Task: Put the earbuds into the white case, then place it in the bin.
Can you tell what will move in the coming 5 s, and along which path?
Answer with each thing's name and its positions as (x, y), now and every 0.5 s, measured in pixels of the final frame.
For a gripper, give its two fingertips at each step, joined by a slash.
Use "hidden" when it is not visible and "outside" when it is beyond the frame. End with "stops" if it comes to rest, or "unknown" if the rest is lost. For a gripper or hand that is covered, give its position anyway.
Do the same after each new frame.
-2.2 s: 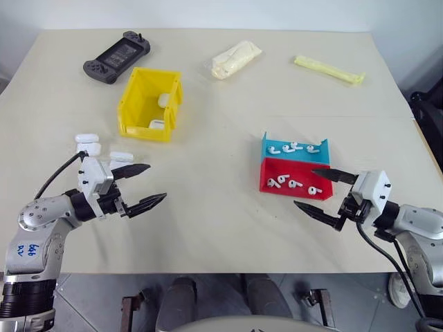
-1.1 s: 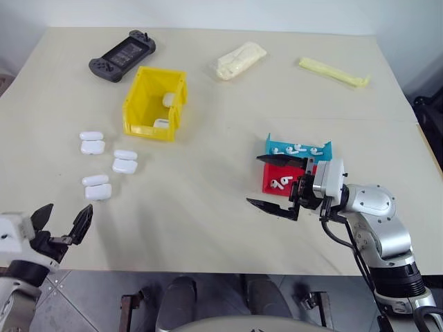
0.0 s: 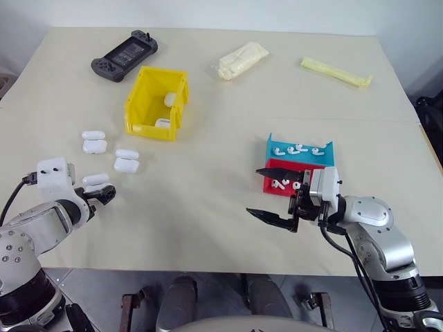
white earbud case: (98, 185) (99, 187) (142, 182) (236, 171) (259, 181) (262, 189) (263, 196) (263, 197) (262, 193) (261, 186) (260, 174)
white earbud: hidden hidden hidden (327, 197) (328, 197) (332, 199) (334, 200) (333, 198) (327, 190) (309, 160) (283, 146)
white earbud: (287, 181) (287, 182) (291, 183) (296, 183) (296, 182) (300, 184) (302, 185) (301, 184) (302, 184) (298, 182) hidden
white earbud: (317, 151) (318, 152) (322, 154) (327, 154) (327, 155) (332, 157) (335, 158) (334, 157) (334, 157) hidden (329, 155)
white earbud: (298, 186) hidden hidden (307, 189) (308, 189) (312, 190) (314, 191) (313, 191) (313, 191) (310, 189) hidden
white earbud: (278, 184) (278, 185) (282, 186) (286, 187) (286, 187) (290, 188) (292, 189) (290, 188) (291, 188) (288, 187) (286, 186)
red and blue tray: (300, 169) (301, 170) (305, 172) (309, 172) (310, 173) (313, 174) (315, 175) (315, 174) (315, 174) (311, 173) (310, 172)
left gripper: (84, 190)/(113, 190) (88, 194)/(117, 191) (134, 183)/(158, 190) (231, 161)/(247, 190) (254, 169)/(268, 203) (257, 177)/(270, 211) (259, 183)/(269, 219) (259, 184)/(269, 220) (258, 181)/(270, 216) (256, 175)/(268, 210) (255, 166)/(268, 197)
right gripper: (255, 171)/(246, 209) (254, 170)/(244, 208) (274, 174)/(261, 210) (344, 190)/(320, 221) (352, 190)/(335, 223) (340, 192)/(327, 213) (335, 193)/(329, 206) (334, 194)/(332, 201) (327, 186)/(324, 193) (309, 154)/(302, 164) (284, 139)/(274, 150)

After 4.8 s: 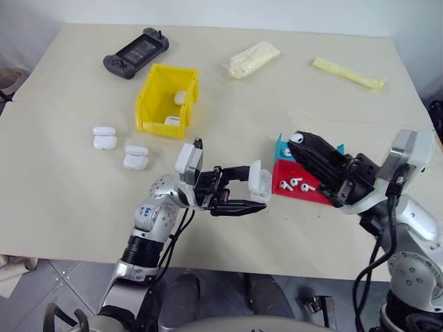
white earbud case: (260, 182) (262, 170) (265, 168) (268, 163) (263, 159) (249, 169) (237, 180) (254, 189) stops
white earbud: (297, 139) (276, 150) (275, 150) (265, 176) (248, 213) hidden hidden (244, 190) stops
left gripper: (255, 172)/(267, 205) (257, 163)/(270, 193) (260, 163)/(273, 191) (262, 157)/(277, 186) (257, 152)/(273, 182) (244, 159)/(258, 191) (232, 169)/(244, 201) (250, 176)/(262, 212) stops
right gripper: (297, 132)/(288, 142) (277, 142)/(267, 154) (276, 142)/(266, 154) (278, 144)/(264, 166) (302, 154)/(281, 189) (362, 180)/(337, 207) (382, 190)/(359, 220) (311, 169)/(300, 201) (316, 179)/(311, 191) (316, 181)/(313, 193) (313, 181)/(308, 197)

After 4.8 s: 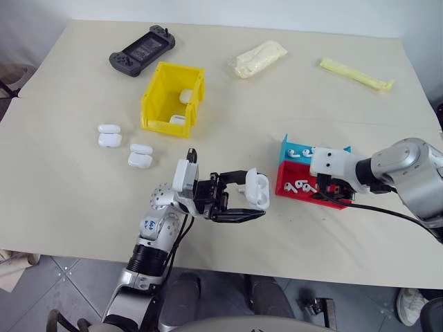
white earbud case: (258, 190) (257, 188) (258, 188) (255, 187) (254, 186) (253, 184) (253, 181) stops
white earbud: (309, 188) (308, 187) (316, 196) hidden (315, 193) stops
left gripper: (253, 176)/(266, 212) (253, 176)/(266, 211) (253, 176)/(266, 211) (251, 175)/(264, 209) (249, 174)/(263, 208) (248, 172)/(262, 205) (248, 170)/(262, 202) (248, 169)/(263, 202) stops
right gripper: (315, 181)/(310, 196) (309, 180)/(305, 197) (308, 183)/(305, 190) (309, 182)/(304, 196) (310, 180)/(304, 197) (304, 177)/(297, 193) (299, 176)/(292, 193) (300, 176)/(292, 192) (302, 177)/(295, 189) (304, 180)/(298, 185) (301, 175)/(294, 188)

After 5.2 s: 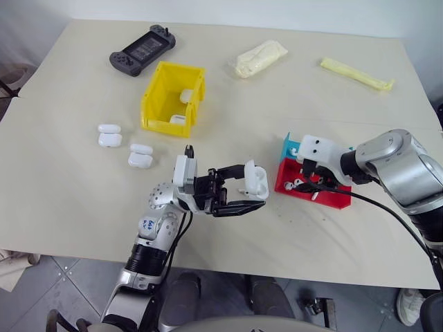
white earbud case: (256, 181) (255, 179) (255, 179) (254, 179) (255, 178) (255, 178) (255, 177) (255, 177) (258, 169) stops
white earbud: (299, 183) (297, 181) (297, 181) (297, 182) (296, 182) (296, 181) (299, 179) (306, 174) (293, 144) (284, 131) (270, 151)
left gripper: (251, 170)/(266, 203) (250, 169)/(265, 201) (249, 169)/(264, 201) (249, 169)/(264, 200) (249, 169)/(264, 200) (249, 168)/(265, 200) (249, 168)/(265, 200) (249, 167)/(264, 199) (252, 162)/(268, 191) (254, 162)/(269, 190) (256, 165)/(271, 193)
right gripper: (300, 173)/(293, 189) (300, 176)/(296, 185) (300, 176)/(296, 185) (303, 174)/(297, 190) (298, 171)/(291, 189) (295, 177)/(291, 185) (299, 175)/(295, 182) (305, 170)/(302, 178) (293, 138)/(285, 149) (284, 124)/(275, 134) (270, 144)/(262, 154)

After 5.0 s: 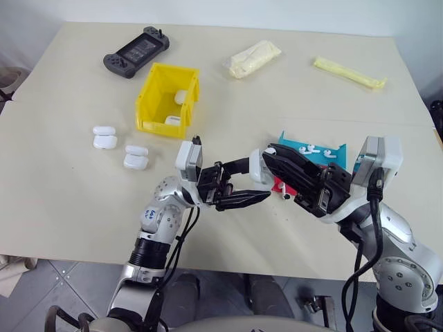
white earbud case: (262, 170) (261, 169) (260, 165) (245, 176) (257, 185) (254, 184) (251, 182) (249, 179) (250, 177) (256, 172) (256, 158)
white earbud: (270, 151) (267, 153) (266, 156) (249, 169) (262, 177) (258, 176) (255, 174) (252, 171) (252, 169) (259, 164) (259, 149)
white earbud: (330, 154) (330, 154) (330, 154) (336, 157) (329, 154) (332, 154) (330, 152) (327, 149) (325, 146) (332, 124) (299, 131)
white earbud: hidden hidden hidden (316, 193) (310, 190) (312, 190) (311, 188) (308, 186) stops
left gripper: (256, 165)/(271, 193) (255, 163)/(270, 192) (255, 158)/(270, 187) (241, 164)/(252, 197) (253, 169)/(263, 207) (250, 169)/(262, 205) (247, 168)/(260, 203) (244, 167)/(258, 200) (244, 166)/(259, 198) (251, 160)/(266, 193) (250, 148)/(266, 179)
right gripper: (270, 144)/(262, 154) (267, 145)/(260, 156) (276, 138)/(264, 161) (338, 166)/(318, 199) (378, 166)/(362, 197) (340, 122)/(327, 149) (330, 130)/(323, 152) (328, 139)/(325, 153) (326, 141)/(324, 150) (334, 120)/(330, 129) (302, 126)/(293, 138)

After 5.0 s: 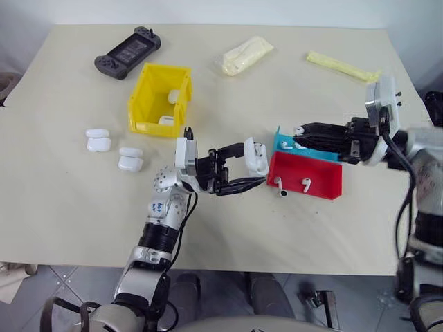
white earbud case: (256, 158) (255, 152) (256, 151) (255, 153) (254, 151) (229, 162) (242, 177) (244, 180) (193, 162) (154, 137) (157, 123)
white earbud: (259, 149) (259, 144) (260, 142) (259, 145) (257, 144) (232, 156) hidden hidden hidden hidden hidden
white earbud: (299, 131) (276, 144) (267, 149) (264, 153) (261, 156) (235, 168) hidden hidden hidden hidden hidden
red and blue tray: (305, 165) (307, 165) (307, 165) (307, 165) (310, 166) (313, 167) (314, 168) (314, 168) (314, 168) (313, 167) (308, 165)
left gripper: (250, 148)/(266, 179) (249, 145)/(265, 173) (251, 144)/(267, 171) (250, 147)/(265, 173) (248, 145)/(265, 170) (224, 154)/(237, 180) (240, 163)/(248, 192) (245, 167)/(248, 194) (187, 155)/(203, 172) (142, 138)/(166, 147) (141, 136)/(161, 154)
right gripper: (302, 126)/(293, 138) (282, 142)/(270, 151) (273, 147)/(260, 156) (270, 151)/(259, 161) (271, 158)/(263, 176) (322, 160)/(312, 176) (255, 164)/(255, 167) (252, 177)/(251, 180) (287, 160)/(274, 182) (304, 152)/(282, 184) (300, 157)/(282, 190)

